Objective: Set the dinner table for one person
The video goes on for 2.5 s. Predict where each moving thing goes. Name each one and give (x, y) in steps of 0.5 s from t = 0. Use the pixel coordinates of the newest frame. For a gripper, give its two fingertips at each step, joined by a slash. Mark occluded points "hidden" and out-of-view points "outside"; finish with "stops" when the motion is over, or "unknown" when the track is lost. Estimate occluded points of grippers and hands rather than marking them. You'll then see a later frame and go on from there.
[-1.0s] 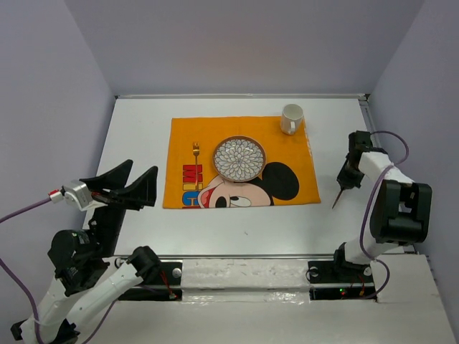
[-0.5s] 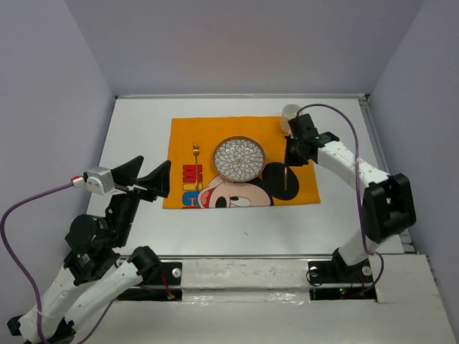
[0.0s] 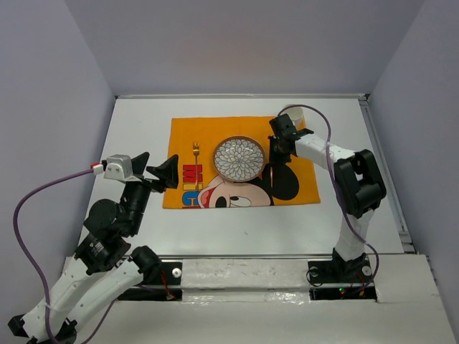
copper table knife: (271, 163) (279, 156) stops
robot's right gripper: (272, 163)/(272, 163) (280, 156)/(280, 156) (281, 157)/(281, 157) (279, 157)/(284, 157) (267, 137)/(289, 135) (340, 138)/(367, 133)

